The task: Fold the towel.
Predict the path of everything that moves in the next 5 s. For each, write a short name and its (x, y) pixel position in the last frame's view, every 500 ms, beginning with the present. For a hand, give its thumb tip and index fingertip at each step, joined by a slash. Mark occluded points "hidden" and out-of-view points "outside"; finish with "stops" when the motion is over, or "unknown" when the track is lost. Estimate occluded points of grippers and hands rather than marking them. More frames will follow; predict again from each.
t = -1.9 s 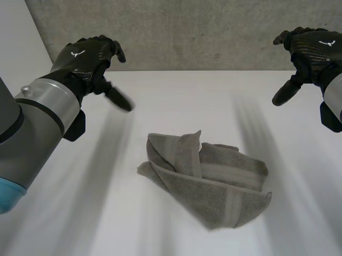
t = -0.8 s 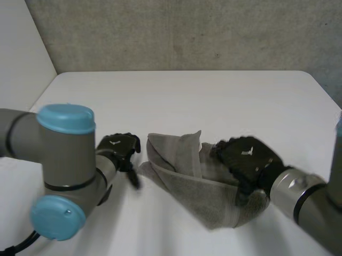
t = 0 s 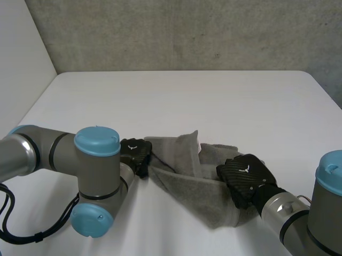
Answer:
grey towel: (205, 178) (205, 177) (203, 177) (179, 106) (163, 94) (159, 119) (154, 120) (154, 119) (151, 118) (148, 117) (161, 102)
left robot hand: (144, 175)/(149, 162) (145, 179)/(150, 163) (145, 180)/(150, 163) (97, 84)/(101, 74) (80, 89)/(83, 81) (94, 148)/(96, 130) (94, 160)/(96, 134) (86, 152)/(87, 136) (81, 143)/(79, 133) (75, 137)/(74, 127) (60, 104)/(61, 92)
right robot hand: (239, 206)/(220, 178) (240, 200)/(225, 175) (240, 199)/(226, 174) outside (249, 146)/(239, 129) (238, 156)/(225, 130) (222, 163)/(208, 132) (208, 157)/(198, 134) (199, 152)/(192, 134) (196, 147)/(190, 132) (235, 87)/(228, 78)

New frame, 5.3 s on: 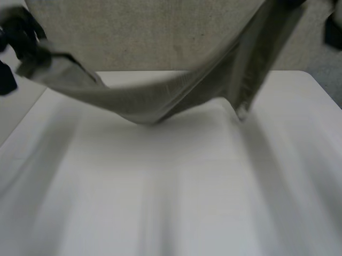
grey towel: (182, 81) (199, 135) (156, 26) (165, 121) (174, 143) (180, 155) stops
left robot hand: (46, 58)/(45, 44) (58, 100)/(60, 92) (45, 29)/(45, 19) (66, 140)/(63, 131) (85, 154)/(86, 135) (107, 151)/(112, 119) (113, 148)/(118, 117) (105, 141)/(105, 111) (112, 144)/(113, 113) (120, 147)/(122, 116) (107, 142)/(105, 111)
right robot hand: (291, 4)/(283, 0) (267, 59)/(256, 47) (270, 9)/(263, 2) (276, 129)/(265, 120) (284, 158)/(266, 134) (288, 176)/(262, 131) (284, 189)/(257, 141) (280, 195)/(253, 150) (277, 198)/(250, 153) (275, 200)/(248, 154) (274, 202)/(246, 156)

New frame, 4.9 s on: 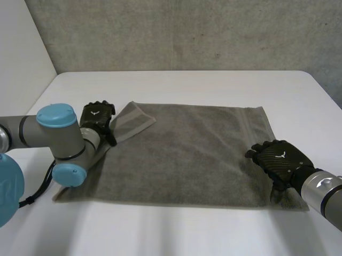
left robot hand: (114, 145)/(113, 114) (79, 130)/(71, 103) (87, 127)/(83, 102) (96, 124)/(94, 101) (94, 137)/(96, 114) (75, 174)/(84, 150) (61, 202)/(80, 177) (74, 200)/(87, 174) (78, 180)/(83, 171) (80, 177)/(84, 168) (81, 174)/(85, 165)
right robot hand: (274, 201)/(247, 155) (273, 204)/(243, 158) (272, 206)/(243, 160) (270, 208)/(242, 162) (272, 206)/(244, 160) (277, 201)/(247, 152) (277, 210)/(244, 161) (276, 212)/(243, 162) (276, 211)/(243, 162) (280, 210)/(251, 166) (285, 209)/(258, 169)

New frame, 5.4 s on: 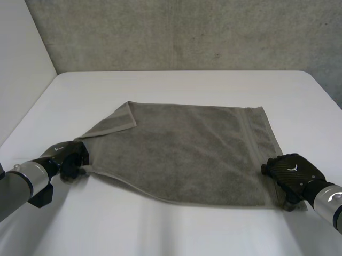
grey towel: (182, 154) (182, 154) (182, 154) (182, 154) (182, 154) (182, 154) (182, 153) (181, 142) (179, 129) (196, 126) (172, 46)
left robot hand: (82, 172)/(86, 163) (82, 172)/(86, 163) (82, 172)/(86, 163) (82, 173)/(86, 164) (82, 174)/(86, 165) (82, 174)/(87, 166) (83, 174)/(87, 166) (74, 156)/(78, 147) (64, 133)/(67, 124) (47, 54)/(51, 42) outside
right robot hand: (288, 209)/(264, 172) (288, 207)/(265, 171) (289, 206)/(266, 171) (289, 207)/(266, 171) (290, 215)/(262, 173) (290, 212)/(263, 169) (291, 202)/(266, 161) (301, 165)/(284, 136) (314, 121)/(305, 107) (319, 63)/(304, 47) (297, 29)/(285, 16)

